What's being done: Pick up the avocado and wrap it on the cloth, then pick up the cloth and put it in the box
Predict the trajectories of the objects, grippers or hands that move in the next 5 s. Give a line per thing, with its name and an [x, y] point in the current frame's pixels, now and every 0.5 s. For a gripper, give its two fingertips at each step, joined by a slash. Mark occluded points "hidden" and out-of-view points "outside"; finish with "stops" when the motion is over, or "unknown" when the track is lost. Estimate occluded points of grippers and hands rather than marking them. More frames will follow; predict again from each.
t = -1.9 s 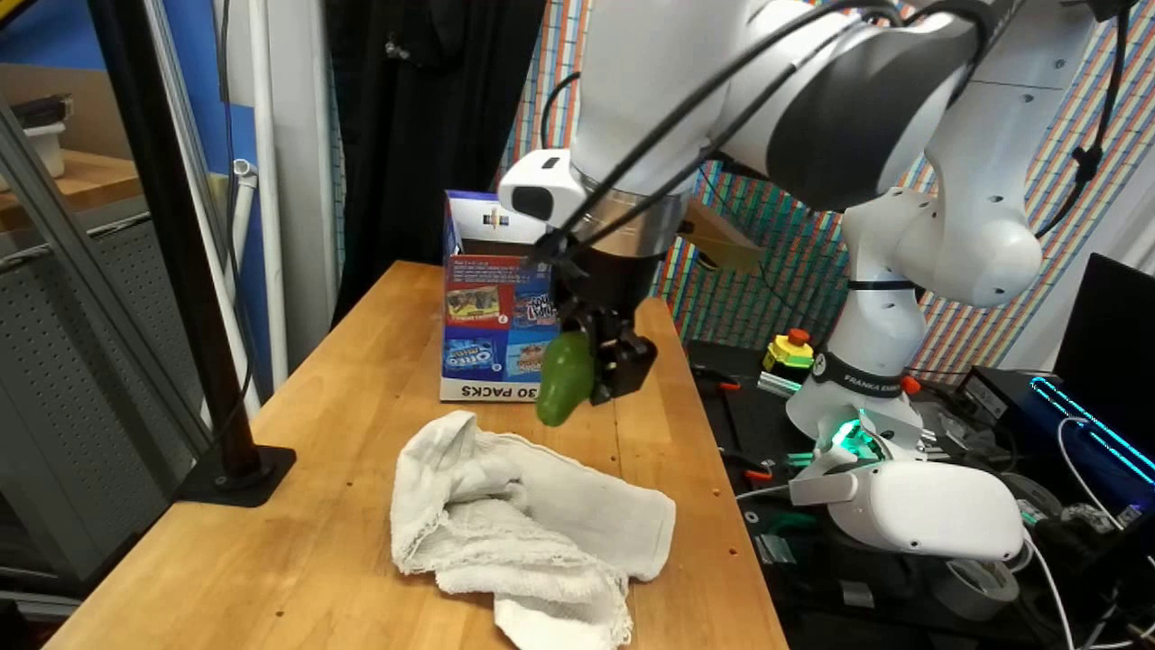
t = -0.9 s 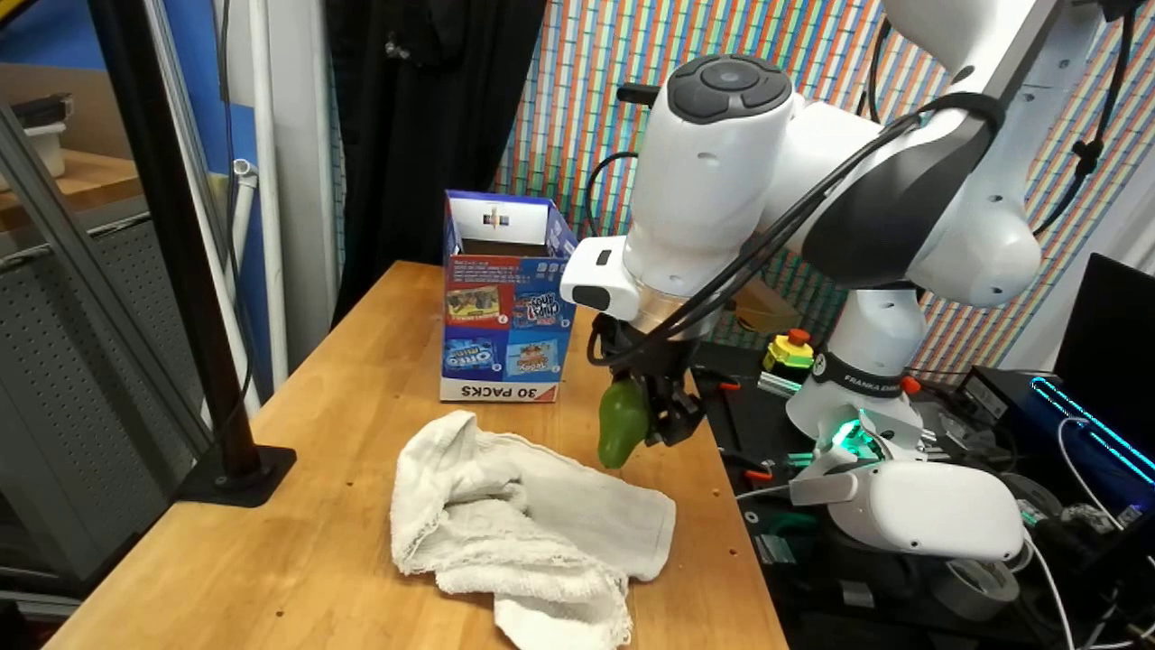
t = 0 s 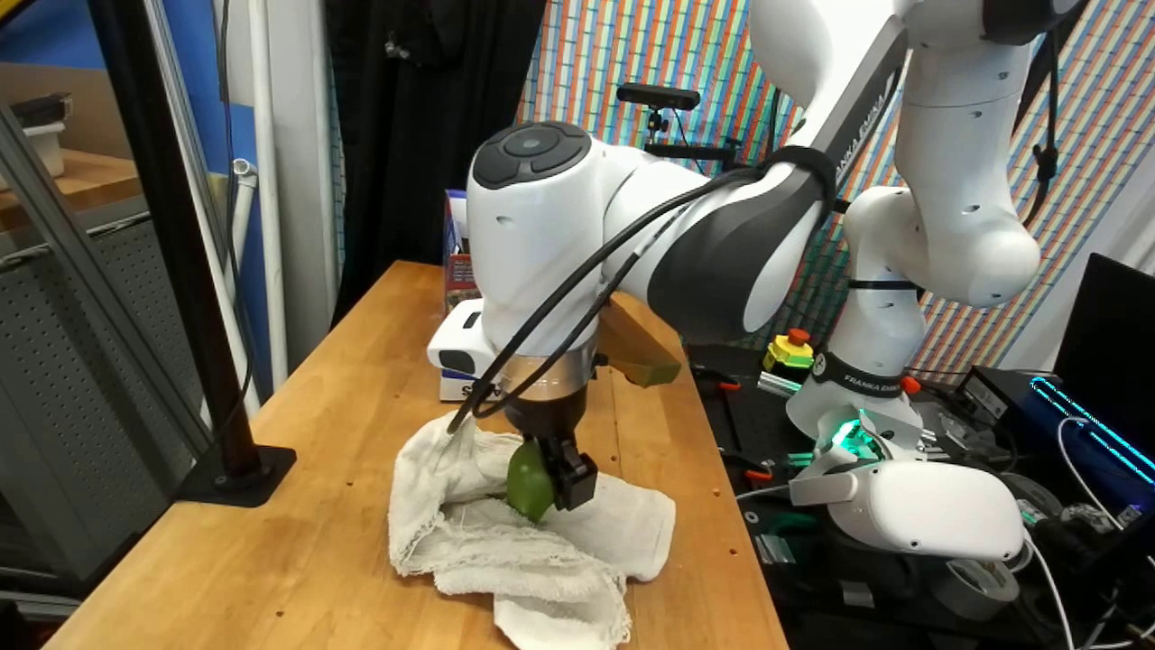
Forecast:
green avocado: [531, 480] [510, 541] stops
white cloth: [523, 529] [501, 556] [498, 559] [495, 560] [493, 562] stops
gripper: [534, 454]/[562, 501] [514, 512]/[546, 563] [500, 509]/[542, 578] [518, 469]/[558, 536] [594, 445]/[639, 513] [628, 478]/[681, 550] [600, 492]/[645, 564] [584, 517]/[626, 592] [601, 532]/[647, 610] [617, 539]/[658, 609] [632, 556]/[647, 581]

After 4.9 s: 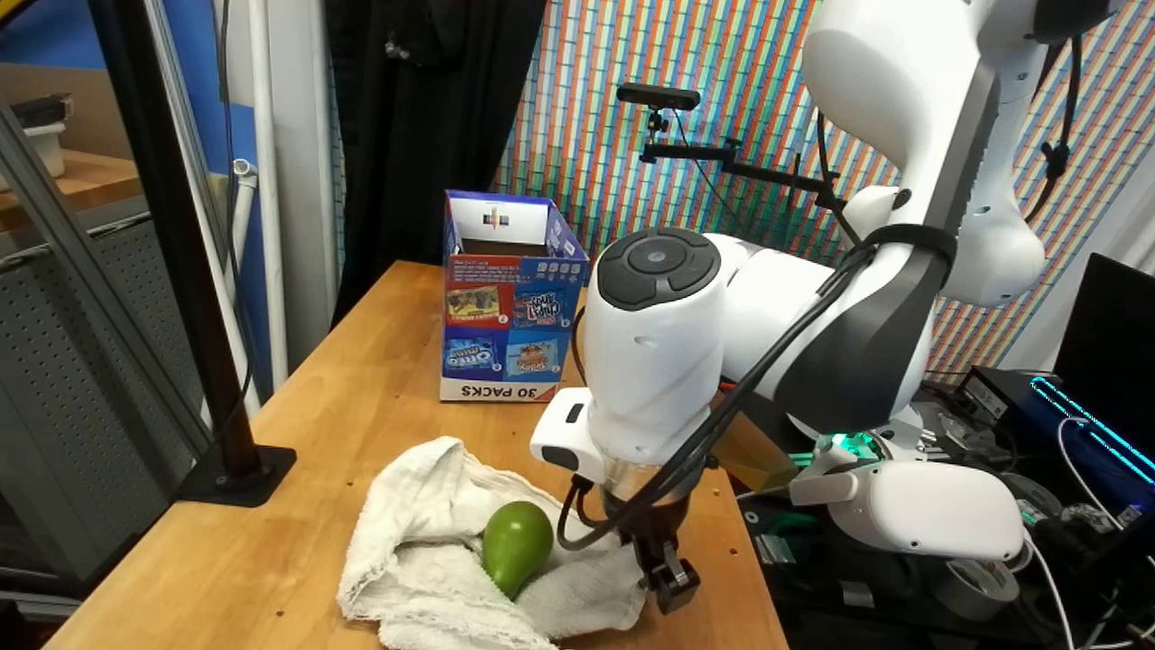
green avocado: [516, 547] [518, 546] [514, 537] [509, 526] [503, 515] [503, 522] hidden hidden hidden hidden hidden
white cloth: [487, 556] [480, 553] [478, 551] [478, 549] [478, 547] [476, 555] [467, 558] [466, 559] [472, 542] [491, 518] [498, 515]
gripper: [630, 554]/[648, 585] [628, 527]/[630, 531] [596, 454]/[599, 458] [573, 425]/[575, 429] [555, 412]/[557, 416] [510, 476]/[512, 481] [463, 511]/[464, 516] [448, 525]/[449, 530] [449, 516]/[450, 520] [467, 488]/[468, 492] [475, 480]/[479, 496]

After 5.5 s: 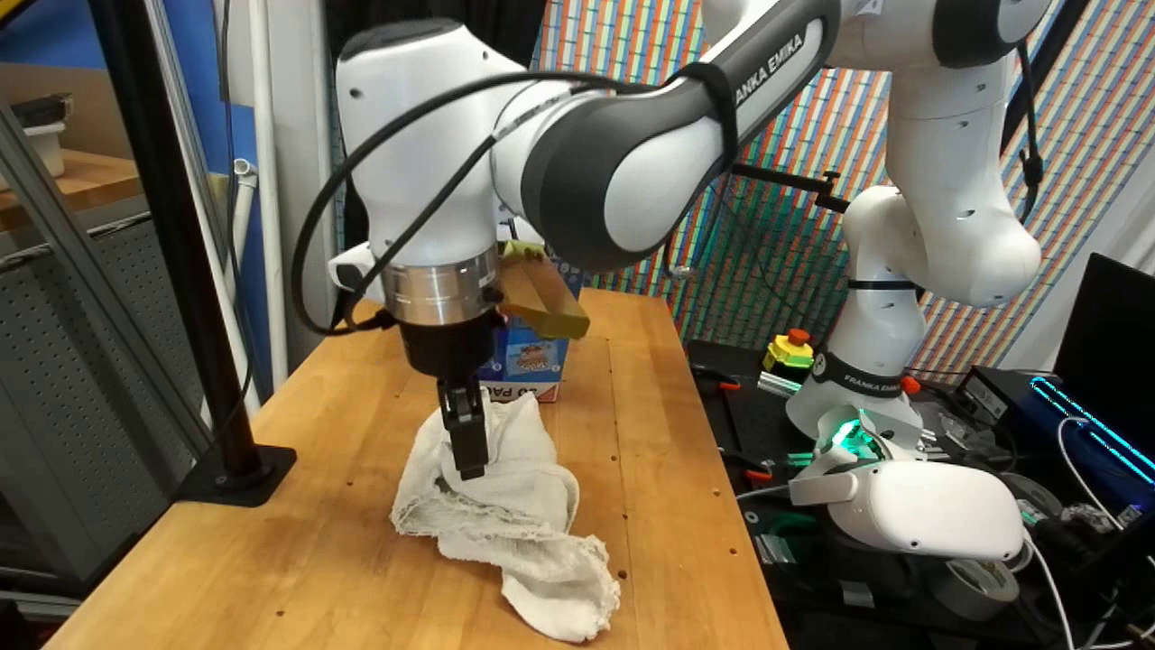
white cloth: [503, 513] [503, 513] [503, 513] [503, 513] [503, 513] [503, 513] [503, 513] [503, 513] [505, 512] [513, 508] [532, 510]
gripper: [462, 423]/[472, 472] [464, 341]/[479, 403] [471, 327]/[491, 389] [470, 348]/[489, 407] [461, 355]/[477, 410] [455, 363]/[467, 409] [459, 385]/[464, 400] [463, 398]/[464, 401] [464, 393]/[466, 397] [491, 372]/[493, 377] [570, 379]/[572, 384]

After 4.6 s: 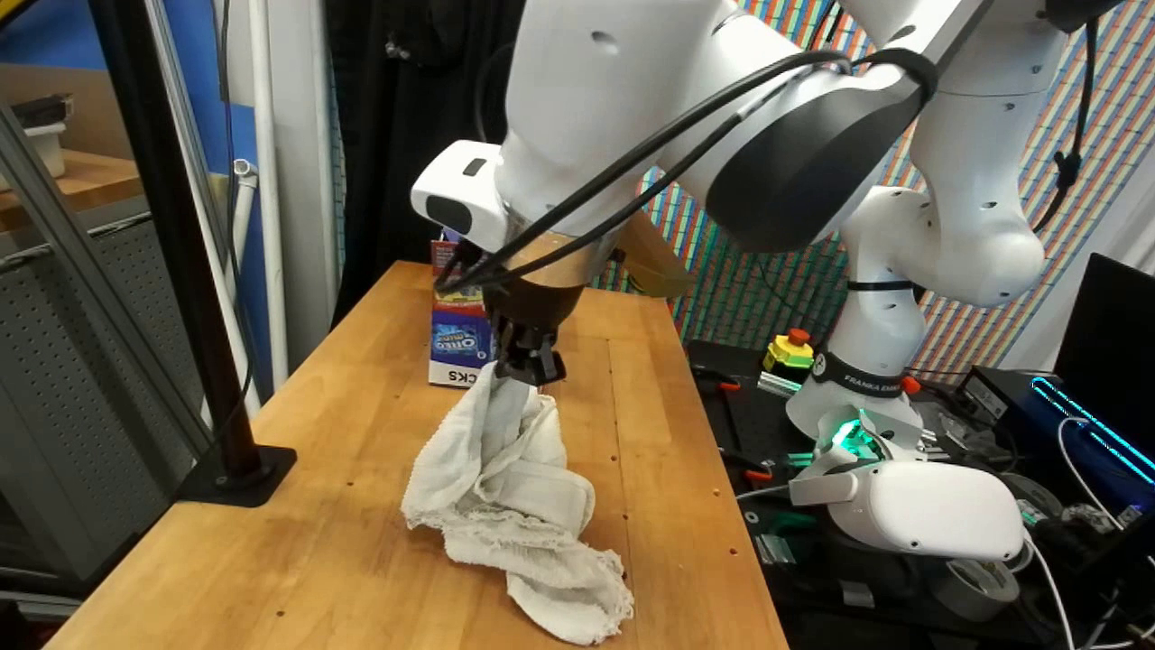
white cloth: [514, 507] [536, 511] [558, 514] [573, 518] stops
gripper: [500, 365]/[502, 370] [594, 396]/[596, 400] [671, 447]/[674, 452] [690, 447]/[692, 452] [679, 471]/[682, 476] [646, 476]/[648, 480] [620, 461]/[622, 464] [613, 451]/[621, 466] [583, 373]/[614, 429] [601, 390]/[658, 470] [596, 459]/[663, 542]

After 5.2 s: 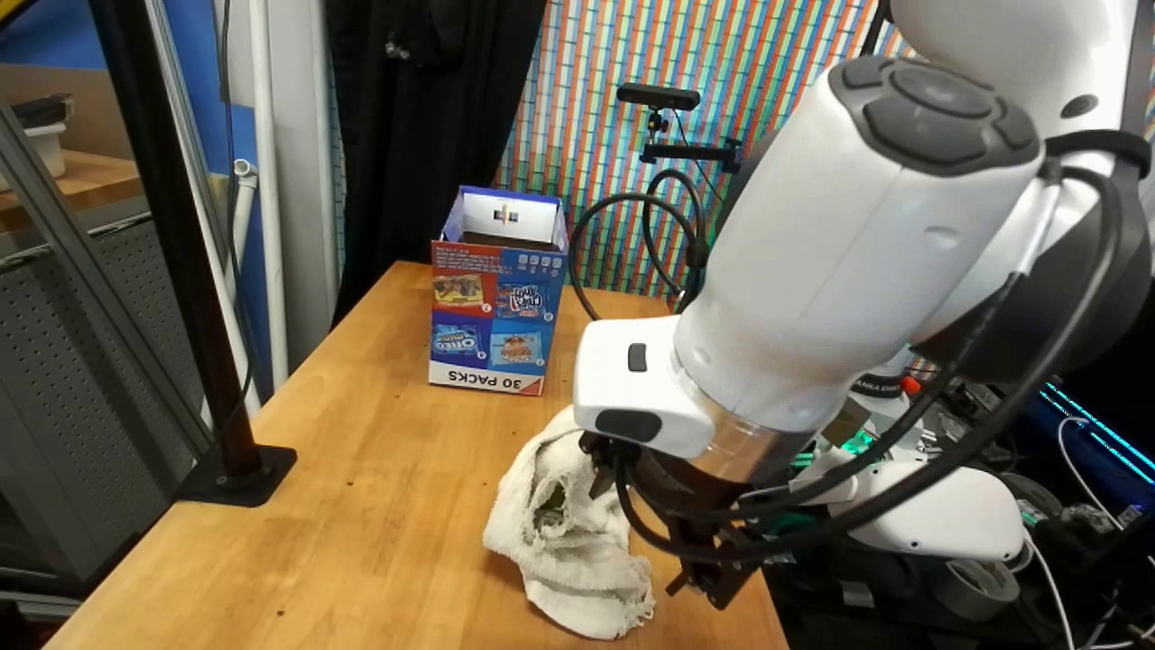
white cloth: [568, 522] [568, 522] [570, 521] [572, 504] [575, 457] [580, 428] [583, 426] [584, 429] [589, 439] stops
gripper: [599, 495]/[670, 580] [602, 535]/[672, 616] [603, 541]/[642, 589] [613, 553]/[616, 557] [595, 395]/[598, 400] [614, 309]/[616, 313] [624, 304]/[625, 307] [630, 338]/[631, 341] [634, 378]/[635, 381] [640, 399]/[646, 414] [611, 329]/[626, 374]

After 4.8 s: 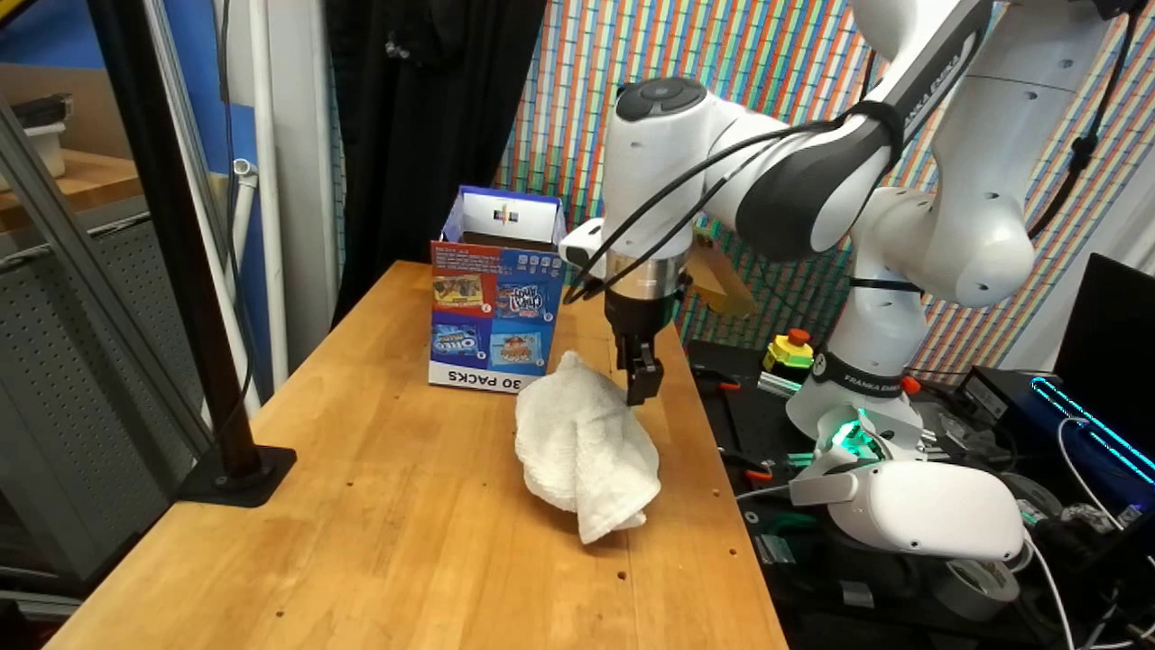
white cloth: [587, 446] [587, 446] [587, 446] [592, 452] [609, 469] [625, 486] [626, 482] [625, 476] [623, 471] [612, 467] [594, 464]
gripper: [623, 367]/[633, 400] [610, 302]/[636, 362] [601, 350]/[630, 413] [579, 370]/[597, 427] [599, 407]/[615, 459] [627, 443]/[650, 498] [608, 429]/[634, 484] [613, 443]/[640, 496] [614, 459]/[626, 483] [610, 463]/[616, 475] [587, 448]/[593, 461]

